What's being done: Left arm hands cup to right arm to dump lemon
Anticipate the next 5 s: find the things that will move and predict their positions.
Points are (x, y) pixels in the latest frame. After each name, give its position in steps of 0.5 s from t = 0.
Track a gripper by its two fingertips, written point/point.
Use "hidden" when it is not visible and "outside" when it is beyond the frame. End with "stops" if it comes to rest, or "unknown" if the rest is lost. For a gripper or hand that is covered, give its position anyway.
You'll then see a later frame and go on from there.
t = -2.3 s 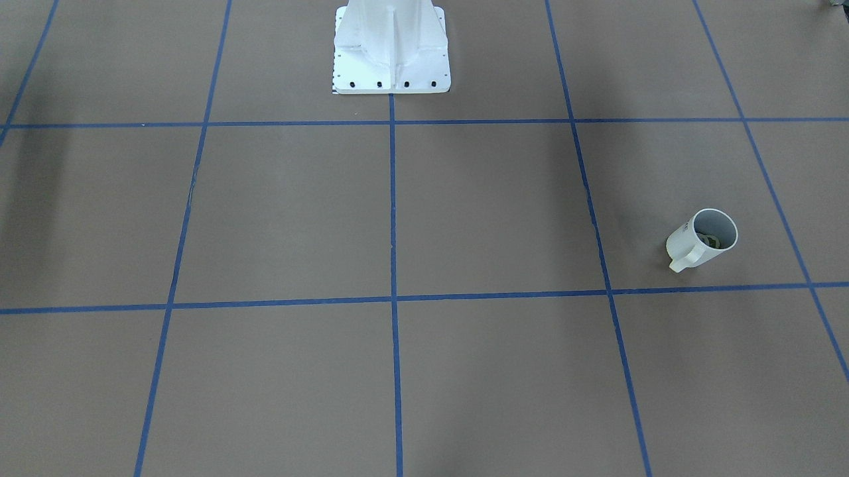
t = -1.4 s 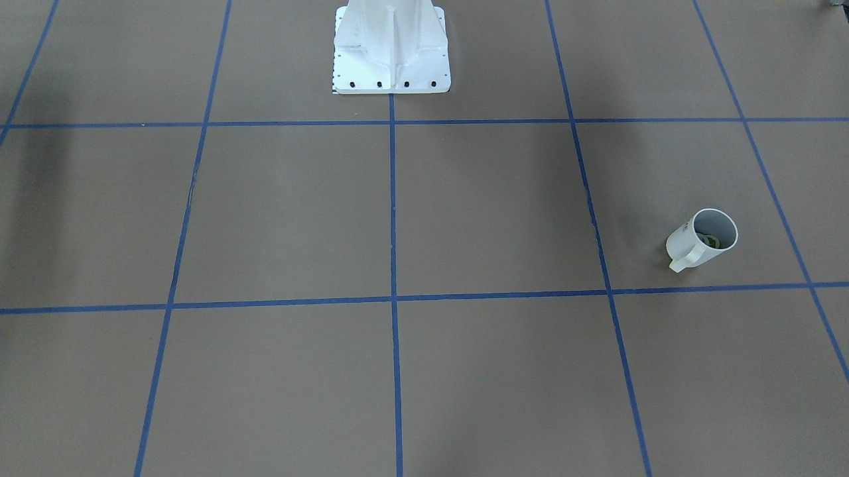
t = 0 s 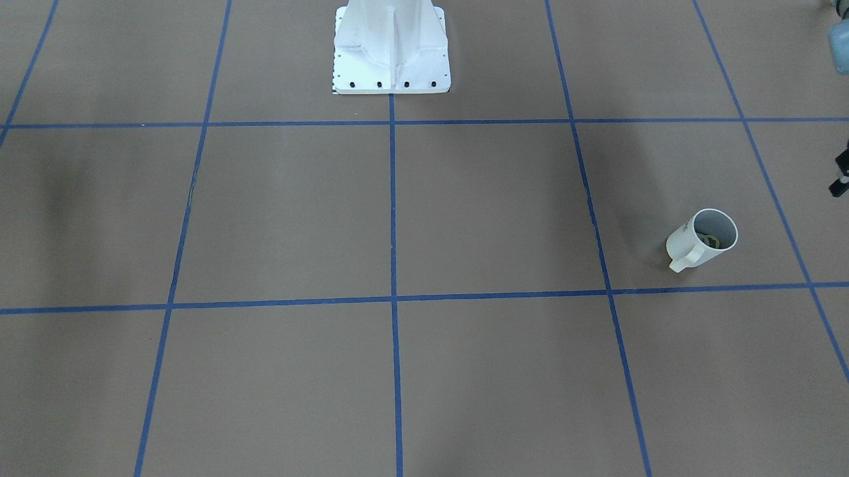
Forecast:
white mug: (700, 240) (700, 240) (700, 239) (699, 239) (696, 236) (693, 234) (645, 242) (589, 252) (531, 252) (471, 246) (421, 237)
lemon slices: (708, 241) (708, 241) (708, 241) (707, 240) hidden hidden hidden hidden hidden hidden (428, 233)
robot's left gripper: outside/(829, 196) (789, 229)/(743, 223) (757, 234)/(713, 229) (732, 237)/(721, 235) (730, 229)/(728, 229) (728, 226)/(727, 226) (691, 230)/(690, 231) (635, 231)/(635, 232) (534, 236)/(533, 237) (481, 228)/(480, 229) (452, 212)/(450, 213)
robot's right gripper: outside outside outside outside outside outside (53, 256)/outside (225, 268)/(161, 308) (332, 240)/(274, 271) (375, 210)/(321, 233) (381, 206)/(333, 224)

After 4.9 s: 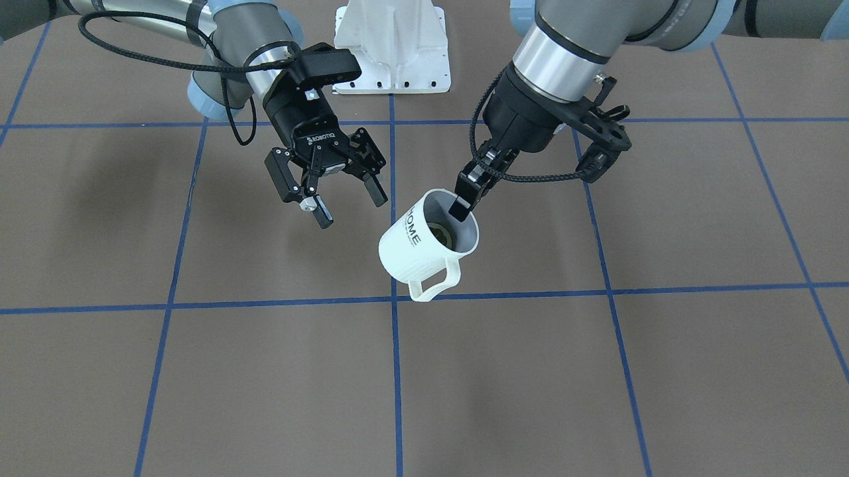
white mug: (428, 241) (403, 227) (387, 217) (375, 209) (369, 204) (367, 201) (366, 199) (364, 198) (351, 199) (313, 205) (237, 205)
lemon slices: (435, 237) (411, 223) (395, 214) (381, 206) (377, 201) (375, 198) (374, 196) (372, 195) (358, 198) (314, 208) (241, 209)
robot's left gripper: (458, 216)/(457, 217) (433, 202)/(431, 203) (415, 192)/(414, 193) (404, 184)/(402, 184) (399, 180)/(398, 181) (398, 179)/(397, 179) (396, 174)/(395, 175) (398, 173)/(395, 174) (435, 165)/(397, 175) (549, 187)/(504, 197) (692, 222)/(641, 219)
robot's right gripper: (381, 206)/(331, 226) (382, 205)/(335, 221) (382, 205)/(335, 221) (382, 205)/(335, 221) (381, 205)/(333, 221) (379, 207)/(330, 221) (378, 208)/(329, 222) (376, 212)/(330, 226) (371, 213)/(323, 228) (338, 217)/(283, 235) (299, 231)/(240, 251)

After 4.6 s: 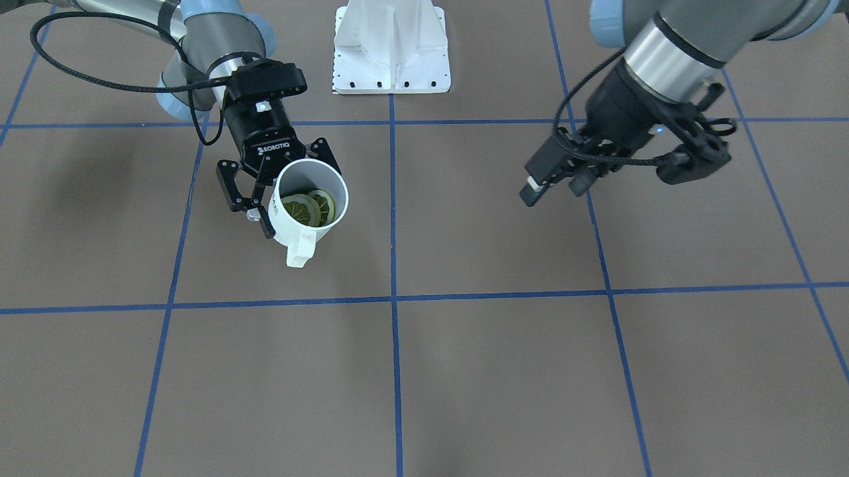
white mug: (308, 205) (225, 205) (143, 205) hidden hidden hidden hidden hidden hidden hidden hidden
lemon slices: (308, 209) (229, 209) (151, 209) hidden hidden hidden hidden hidden hidden hidden hidden
robot's left gripper: (570, 193)/(525, 201) (714, 225)/(661, 220) (845, 235)/(783, 221) outside/(818, 221) outside/(817, 217) stops
robot's right gripper: (332, 218)/(276, 236) (291, 234)/(232, 254) (195, 223)/(132, 245) (107, 172)/(47, 191) (14, 154)/outside outside outside outside outside outside outside

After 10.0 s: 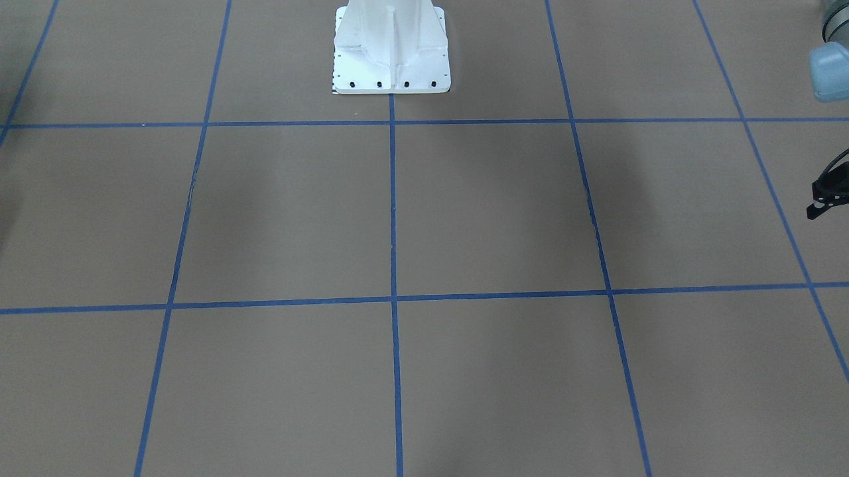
white mug: hidden hidden hidden hidden hidden hidden hidden (4, 334) (75, 329) (199, 321) (324, 313)
robot's left gripper: outside/(811, 216) outside/(811, 215) outside/(810, 215) outside/(810, 215) outside/(810, 216) outside/(810, 217) outside/(810, 217) outside/(804, 217) (826, 250)/(766, 235) (695, 255)/(637, 247) (594, 269)/(542, 270)
robot's right gripper: outside outside outside outside outside outside outside outside (131, 328)/(59, 364) (251, 321)/(189, 353) (349, 313)/(294, 340)

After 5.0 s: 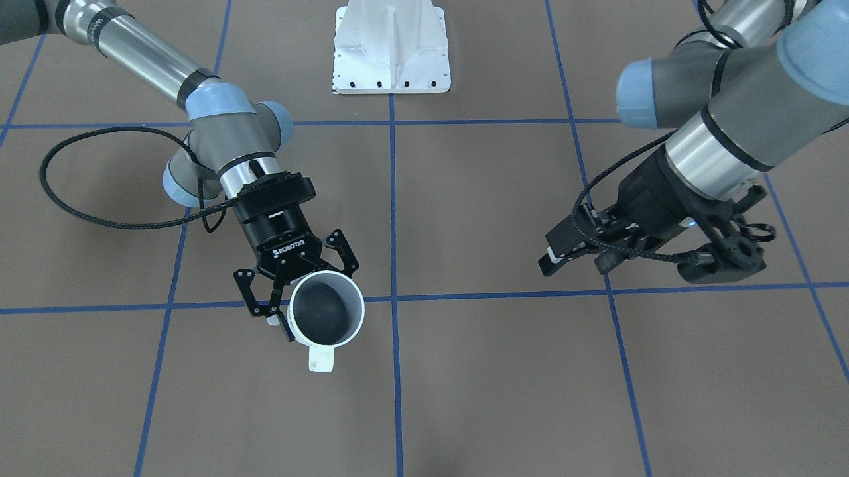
white mug: (324, 313) (354, 298) (377, 287) (384, 283) (387, 276) (391, 270) (395, 260) stops
robot's left gripper: (594, 269)/(542, 270) (518, 260)/(467, 267) (477, 252)/(428, 257) (449, 252)/(419, 255) (438, 251)/(420, 253) stops
robot's right gripper: (349, 313)/(294, 340) (386, 298)/(334, 323) (391, 292)/(345, 313) (392, 289)/(351, 308) (397, 284)/(354, 303) (401, 278)/(357, 297) (406, 267)/(364, 285) stops

